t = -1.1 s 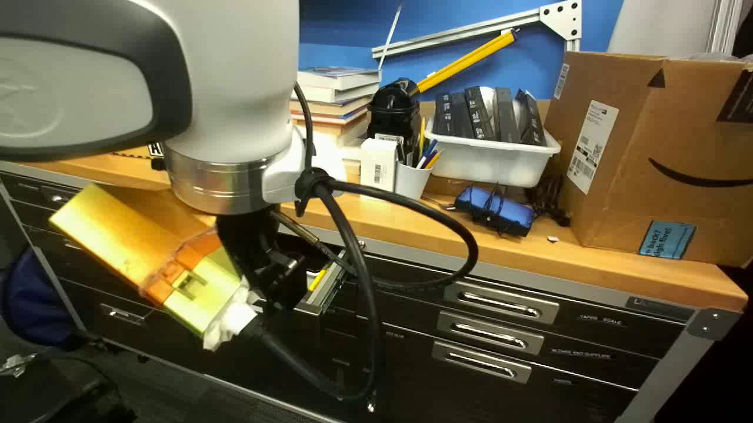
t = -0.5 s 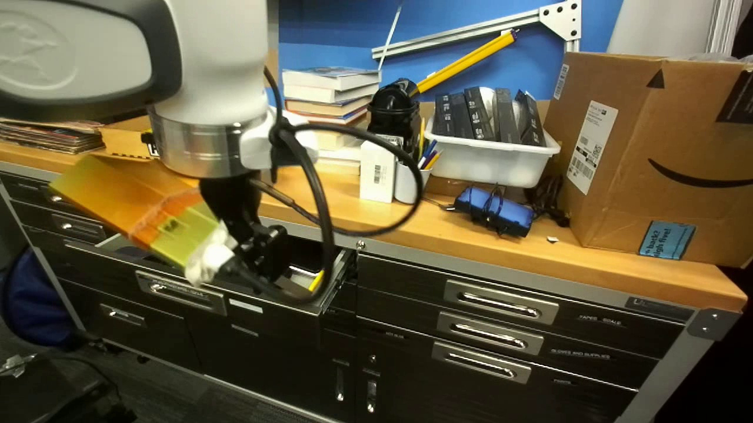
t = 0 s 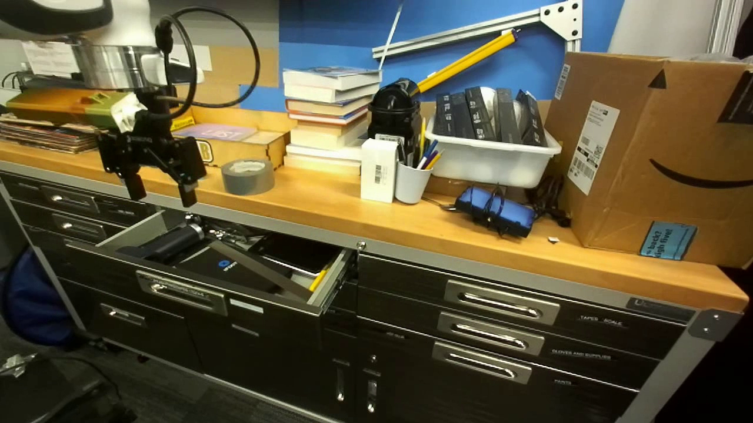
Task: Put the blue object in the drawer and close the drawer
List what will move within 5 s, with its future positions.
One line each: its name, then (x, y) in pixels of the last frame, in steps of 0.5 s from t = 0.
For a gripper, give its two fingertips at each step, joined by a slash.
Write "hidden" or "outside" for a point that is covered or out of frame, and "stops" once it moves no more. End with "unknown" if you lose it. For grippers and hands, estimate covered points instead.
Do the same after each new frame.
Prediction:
blue toy block: hidden hidden (188, 174) (189, 172) (189, 170) (189, 174) (190, 192) (190, 213) (204, 243) (221, 266) (221, 266)
gripper: (191, 206)/(144, 201) (186, 177)/(140, 179) (201, 170)/(159, 174) (200, 172)/(161, 174) (206, 170)/(170, 172) (215, 171)/(178, 172) (209, 179)/(190, 179) (192, 202)/(177, 202) (215, 243)/(201, 240) (224, 265)/(190, 256) (217, 307)/(178, 292)

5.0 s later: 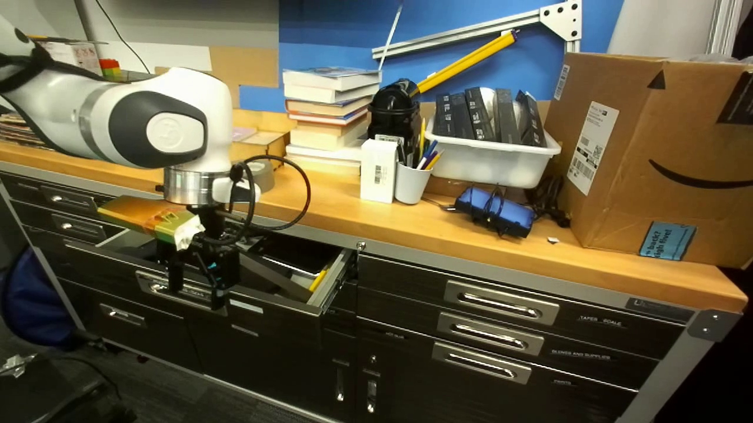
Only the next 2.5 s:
blue toy block: (221, 266) (233, 256) (245, 247) hidden hidden hidden
black drawer with metal handle: (212, 271) (221, 267) (231, 262) (246, 252) stops
gripper: (217, 307)/(178, 292) (225, 328)/(188, 313) (254, 302)/(225, 294) (279, 263)/(259, 264) (278, 254)/(267, 253) (269, 229)/(248, 225)

